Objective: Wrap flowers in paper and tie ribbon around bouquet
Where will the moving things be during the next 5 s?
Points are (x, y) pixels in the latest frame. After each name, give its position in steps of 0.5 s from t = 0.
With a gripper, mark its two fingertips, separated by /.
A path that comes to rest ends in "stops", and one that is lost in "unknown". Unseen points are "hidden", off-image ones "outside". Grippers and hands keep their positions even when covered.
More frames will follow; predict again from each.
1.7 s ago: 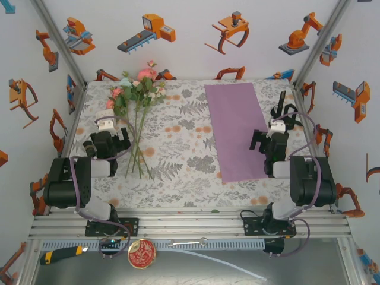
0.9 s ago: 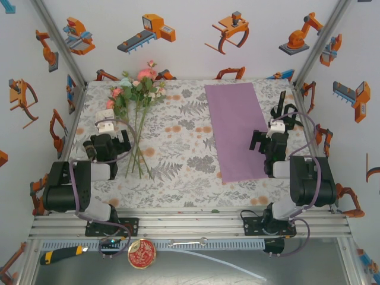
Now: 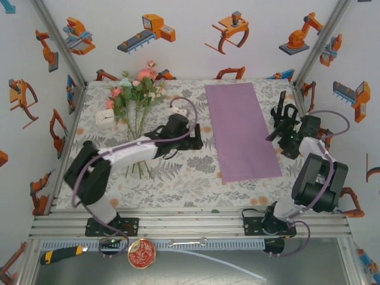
pink and purple wrapping paper: (240, 131) (239, 131) (239, 131) (238, 132) (237, 132) (235, 133) (233, 133) (227, 130) (216, 123) (203, 131) (201, 132)
robot's left gripper: (183, 134)/(200, 134) (208, 142)/(223, 142) (215, 143)/(228, 143) (213, 142)/(226, 142) (224, 139)/(237, 152) (240, 154)/(249, 165) (219, 135)/(219, 135) (205, 133)/(205, 133) (155, 119)/(155, 119) (136, 123)/(147, 119) (173, 136)/(179, 135)
robot's right gripper: (274, 133)/(288, 146) (271, 138)/(284, 151) (268, 141)/(278, 151) (271, 147)/(273, 150) (264, 141)/(264, 141) (260, 135)/(261, 136) (272, 130)/(275, 133) (248, 149)/(248, 149) (239, 166)/(239, 166) (246, 148)/(250, 151) (241, 145)/(241, 145)

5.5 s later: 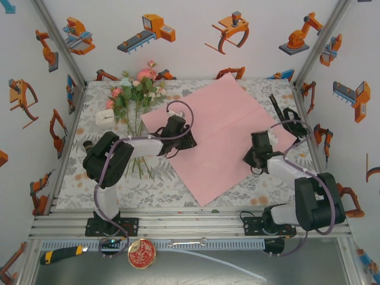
pale blue flower: (129, 119) (129, 119) (129, 119) (128, 119) (133, 115) (160, 96) (186, 76) (206, 95) (209, 110) stops
white flower: (146, 119) (146, 119) (146, 119) (146, 119) (148, 119) (156, 121) (165, 123) stops
large pink flower: (141, 109) (141, 109) (141, 109) (141, 109) (143, 110) (153, 112) (164, 114) stops
robot's left gripper: (188, 136)/(194, 135) (126, 111)/(133, 107) (119, 120)/(126, 118) (120, 122)/(125, 121) (122, 124)/(127, 123) (118, 117)/(119, 117) (174, 77)/(174, 77) (207, 105)/(207, 105) (199, 109)/(205, 109) (145, 109)/(150, 106) (161, 117)/(167, 114)
robot's right gripper: (253, 154)/(253, 154) (241, 134)/(245, 136) (237, 137)/(244, 140) (238, 138)/(245, 141) (240, 138)/(246, 141) (242, 136)/(248, 139) (244, 134)/(253, 139) stops

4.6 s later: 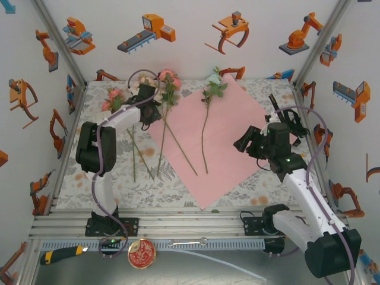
white flower: (166, 123) (166, 123) (165, 123) (215, 79) (222, 110) (221, 112) stops
large pink flower: (166, 114) (166, 114) (165, 115) (164, 116) (164, 116) (164, 116) (164, 116) (165, 115) (165, 115) (172, 111) (184, 106)
robot's left gripper: (149, 114)/(154, 111) (162, 117)/(167, 115) (163, 115)/(163, 115) (209, 75)/(209, 75) (223, 100)/(223, 100) (218, 97)/(222, 97) (175, 85)/(182, 86) (159, 107)/(165, 108) (166, 105)/(171, 105) (167, 105)/(167, 105) (160, 93)/(160, 93)
robot's right gripper: (241, 136)/(251, 140) (242, 136)/(253, 140) (243, 136)/(253, 141) (245, 135)/(256, 140) (245, 135)/(256, 140) (246, 135)/(257, 140) (246, 136)/(260, 142) (234, 130)/(248, 137) (233, 131)/(248, 138) (234, 132)/(249, 139) (236, 132)/(252, 138)

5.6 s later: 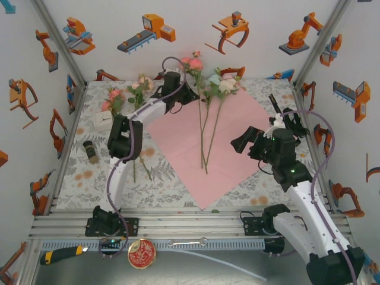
large pink flower: (198, 100) (202, 108) (205, 115) stops
peach flower: (137, 118) (137, 118) (137, 118) (137, 118) (136, 117) (136, 113) (139, 105) (158, 101) (189, 100) (215, 102) (216, 104)
robot's left gripper: (196, 90)/(196, 90) (199, 90)/(200, 90) (170, 90)/(176, 89) (132, 115)/(138, 116) (131, 114)/(132, 114) (129, 110)/(134, 111) (133, 113)/(133, 113) (169, 71)/(169, 71) (215, 88)/(215, 88) (210, 99)/(214, 99) (168, 86)/(175, 86)
robot's right gripper: (239, 133)/(256, 140) (240, 135)/(257, 140) (241, 136)/(259, 142) (238, 136)/(254, 142) (238, 135)/(254, 142) (238, 135)/(255, 142) (238, 136)/(254, 142) (232, 130)/(246, 133) (236, 136)/(250, 139) (234, 138)/(250, 141) (238, 138)/(254, 141)

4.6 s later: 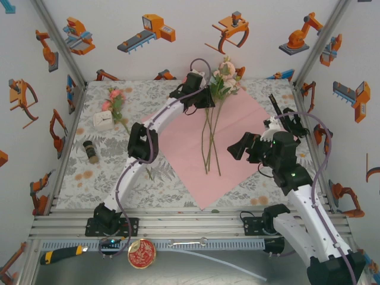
coral pink flower: (125, 128) (125, 128) (125, 128) (125, 128) (123, 129) (158, 86) (190, 75) (213, 93) (231, 108) (237, 113) (236, 113)
robot's left gripper: (210, 98)/(215, 97) (144, 86)/(151, 85) (114, 112)/(121, 111) (118, 116)/(125, 116) (121, 118)/(121, 118) (131, 79)/(131, 79) (232, 83)/(232, 83) (222, 82)/(222, 82) (208, 83)/(214, 83) (151, 113)/(159, 112) (159, 124)/(173, 122)
robot's right gripper: (235, 139)/(251, 142) (237, 138)/(252, 142) (233, 137)/(248, 140) (234, 137)/(249, 140) (234, 137)/(249, 140) (235, 136)/(250, 139) (236, 138)/(252, 141) (236, 140)/(253, 142) (240, 140)/(257, 145) (235, 133)/(250, 140) (229, 119)/(234, 121)

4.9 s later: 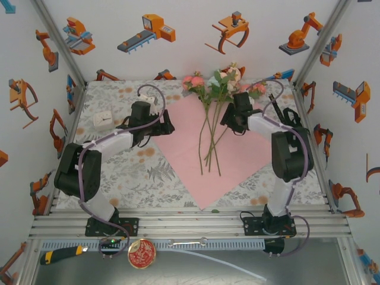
pink and purple wrapping paper: (216, 137) (216, 137) (216, 137) (216, 137) (216, 137) (208, 141) (207, 142) (207, 142) (206, 140) stops
pale blue flower: (208, 113) (208, 113) (207, 113) (207, 113) (207, 113) (197, 116) stops
white flower: (220, 113) (220, 113) (218, 113) (218, 113) (218, 113) (208, 115) stops
large pink flower: (205, 115) (205, 115) (204, 115) (204, 115) (204, 115) (194, 118) stops
peach flower: (218, 107) (218, 107) (217, 107) (217, 107) (217, 107) (208, 109) stops
coral pink flower: (237, 113) (233, 113) (232, 111) (232, 111) (232, 111) (224, 114) stops
robot's left gripper: (157, 121)/(171, 120) (159, 123)/(173, 121) (155, 124)/(169, 121) (162, 117)/(162, 117) (153, 120)/(153, 120) (139, 131)/(139, 131) (135, 127)/(143, 122) (151, 152)/(166, 150) (159, 155)/(175, 160) (193, 177)/(200, 199) (208, 185)/(213, 203)
robot's right gripper: (228, 117)/(237, 122) (229, 119)/(231, 119) (219, 119)/(226, 121) (265, 132)/(265, 133) (265, 135)/(265, 135) (254, 129)/(254, 129) (258, 125)/(264, 129) (231, 170)/(242, 176) (229, 175)/(229, 175) (228, 164)/(228, 164) (231, 163)/(231, 163)

